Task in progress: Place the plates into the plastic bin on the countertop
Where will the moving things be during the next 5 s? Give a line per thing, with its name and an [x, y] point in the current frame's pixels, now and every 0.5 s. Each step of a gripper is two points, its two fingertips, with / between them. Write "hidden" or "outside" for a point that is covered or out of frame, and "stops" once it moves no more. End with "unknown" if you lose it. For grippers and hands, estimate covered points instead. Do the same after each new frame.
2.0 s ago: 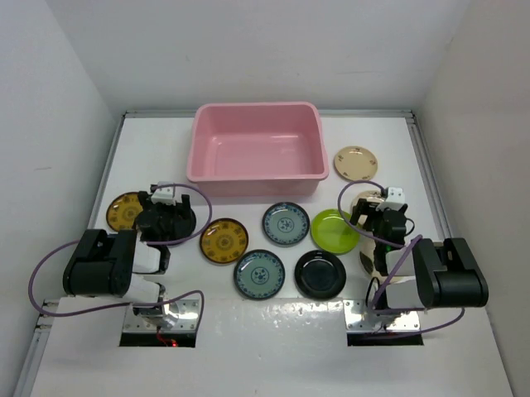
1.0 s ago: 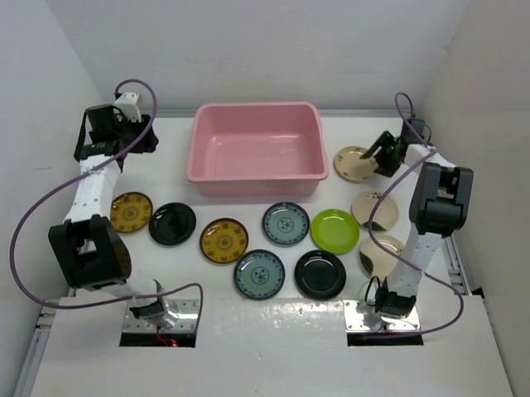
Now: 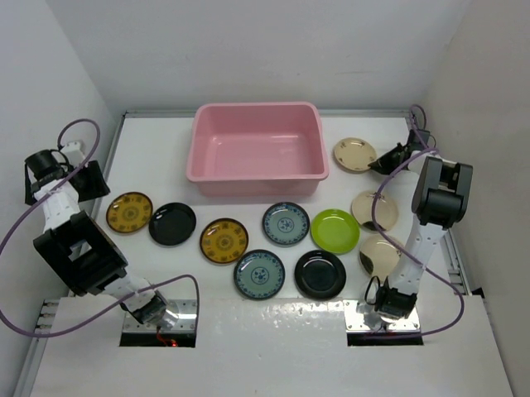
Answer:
cream floral plate: [355, 155] [340, 111] [282, 99] [258, 149] [258, 163] [259, 163] [259, 163] [259, 163] hidden hidden hidden
yellow patterned plate: [129, 212] [129, 212] [129, 212] [131, 211] [140, 208] [108, 139] [222, 107] [250, 142] [256, 157] [258, 163] [258, 163]
cream plate with dark patch: [374, 211] [374, 211] [374, 211] [374, 211] [374, 211] [374, 211] [374, 211] [374, 211] [374, 211] [373, 192] [368, 147]
robot's left gripper: [92, 193]/[109, 190] [95, 207]/[110, 202] [100, 221]/[113, 217] [109, 216]/[120, 212] [123, 209]/[123, 209] [87, 140]/[87, 140] [202, 87]/[202, 87] [238, 131]/[238, 131] [240, 141]/[248, 143] [226, 116]/[236, 119] [195, 98]/[207, 102]
robot's right gripper: [370, 166]/[371, 167] [355, 121]/[356, 121] [312, 99]/[313, 99] [276, 152]/[277, 153] [266, 151]/[282, 156] [288, 113]/[308, 120] [354, 141]/[372, 156] [367, 152]/[386, 169] [383, 199]/[400, 217] [386, 220]/[393, 228] [394, 185]/[394, 186]

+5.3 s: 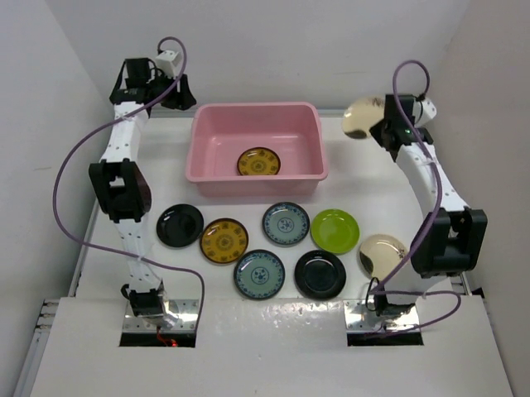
cream plate with dark patch: [365, 118] [320, 96] [283, 136] [259, 162] [259, 162] [259, 162] [259, 162] [259, 162] hidden hidden hidden
black plate: [180, 225] [180, 225] [180, 225] [180, 225] [186, 232] [159, 163] [196, 122] [258, 138] [258, 160] stops
robot's left gripper: [182, 97]/[195, 101] [137, 134]/[151, 139] [160, 189]/[171, 195] [162, 204]/[173, 210] [174, 223]/[174, 223] [128, 168]/[128, 168] [183, 87]/[183, 87] [242, 135]/[242, 135] [238, 148]/[248, 151] [225, 115]/[237, 120] [201, 105]/[213, 109]
robot's right gripper: [380, 132]/[381, 133] [300, 87]/[301, 87] [279, 153]/[283, 154] [272, 146]/[292, 148] [278, 118]/[301, 119] [300, 115]/[321, 121] [347, 136]/[364, 150] [348, 180]/[367, 195] [345, 206]/[365, 221] [350, 224]/[360, 230] [349, 229]/[351, 231]

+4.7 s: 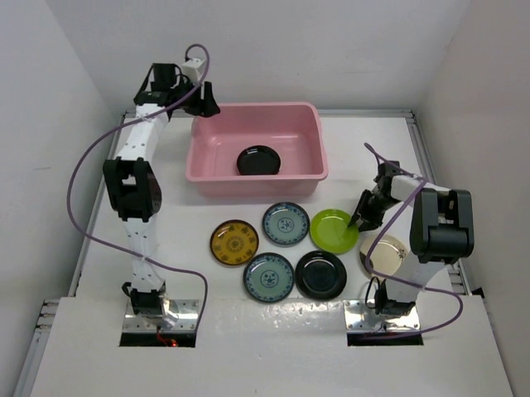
lime green plate: [335, 231] [326, 223] [369, 205] [358, 150] [273, 115] [256, 149] [257, 157] stops
blue patterned plate: [286, 223] [278, 221] [277, 221] [277, 221] [277, 221] [277, 221] [277, 221] [277, 221] [277, 221] [279, 222] [273, 191]
robot's left gripper: [209, 106]/[221, 110] [200, 116]/[212, 120] [201, 118]/[213, 123] [188, 117]/[201, 121] [162, 119]/[175, 122] [156, 124]/[170, 126] [156, 124]/[170, 126] [156, 133]/[170, 136] [161, 143]/[175, 147] stops
robot's right gripper: [350, 226]/[357, 231] [347, 230]/[348, 231] [386, 213]/[387, 214] [385, 160]/[386, 161] [299, 109]/[300, 110] [274, 155]/[275, 156] [270, 148]/[290, 151] [295, 180]/[311, 181] [292, 220]/[305, 224] [299, 222]/[299, 223] [312, 212]/[313, 212]

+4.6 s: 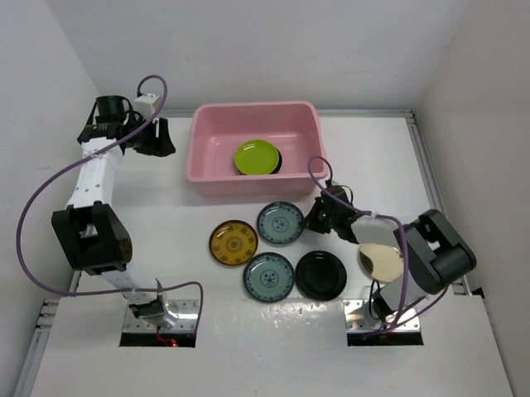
blue patterned plate: [280, 222] [272, 183] [264, 143] [259, 146] [260, 156] stops
cream plate with dark patch: [384, 257] [384, 257] [384, 257] [384, 257] [384, 257] [384, 257] [384, 257] [384, 257] [377, 239] [364, 209] [357, 157]
robot's left gripper: [160, 146]/[175, 150] [162, 146]/[176, 150] [161, 147]/[175, 150] [162, 148]/[176, 151] [161, 146]/[175, 149] [162, 145]/[176, 148] [163, 142]/[177, 145] [172, 141]/[185, 145] [172, 142]/[185, 146] [167, 142]/[180, 145] [158, 138]/[172, 141]
robot's right gripper: [302, 224]/[303, 224] [309, 204]/[310, 204] [288, 141]/[289, 141] [279, 147]/[280, 147] [271, 151]/[289, 155] [272, 141]/[295, 143] [339, 201]/[364, 208] [405, 250]/[414, 281] [389, 244]/[396, 262] [379, 225]/[380, 226] [389, 171]/[389, 172]

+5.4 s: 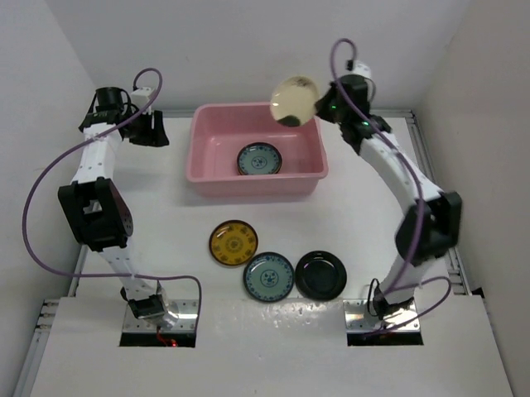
cream plate with dark patch: [295, 101] [262, 149] [259, 158] [259, 158] [259, 158] [259, 158] [259, 158] [259, 158] [259, 158] hidden hidden
black plate: [320, 275] [320, 275] [320, 275] [320, 275] [320, 275] [314, 230] [304, 182] [266, 132] [261, 148] [258, 157] [258, 157]
robot's left gripper: [154, 140]/[168, 142] [150, 142]/[164, 144] [151, 143]/[165, 145] [152, 144]/[166, 146] [162, 146]/[176, 149] [162, 149]/[176, 152] [161, 150]/[176, 153] [146, 152]/[161, 154] [143, 160]/[157, 161] [143, 157]/[158, 158] [145, 155]/[159, 156]
robot's right gripper: [319, 104]/[319, 104] [282, 145]/[283, 145] [266, 149]/[287, 150] [335, 176]/[362, 183] [334, 270]/[353, 277] [341, 262]/[342, 263] [333, 185]/[335, 185] [286, 131]/[287, 131] [278, 146]/[282, 147] [268, 150]/[291, 149] [264, 212]/[283, 199]

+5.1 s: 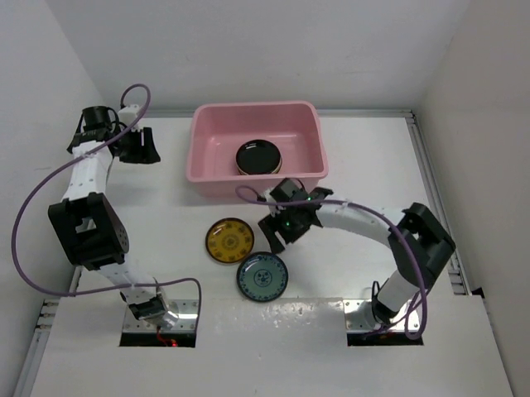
blue patterned plate: [263, 276] [260, 278] [258, 226] [258, 146] [261, 153] [258, 156] stops
yellow patterned plate: [229, 240] [229, 240] [229, 240] [229, 240] [229, 240] [229, 240] [229, 240] [225, 245] [217, 228] [227, 180] [261, 141]
robot's left gripper: [145, 157]/[160, 158] [147, 165]/[161, 168] [147, 166]/[162, 168] [144, 162]/[159, 164] [137, 167]/[152, 168] [137, 166]/[152, 167] [138, 175]/[153, 177] [138, 200]/[154, 202] [137, 199]/[153, 201] [131, 184]/[147, 185] [133, 180]/[148, 180]
robot's right gripper: [273, 250]/[289, 238] [274, 267]/[278, 264] [279, 244]/[280, 243] [282, 134]/[283, 134] [276, 145]/[285, 147] [259, 153]/[281, 147] [240, 240]/[257, 228] [242, 242]/[249, 238] [243, 239]/[244, 238] [252, 146]/[253, 146] [284, 149]/[284, 149]

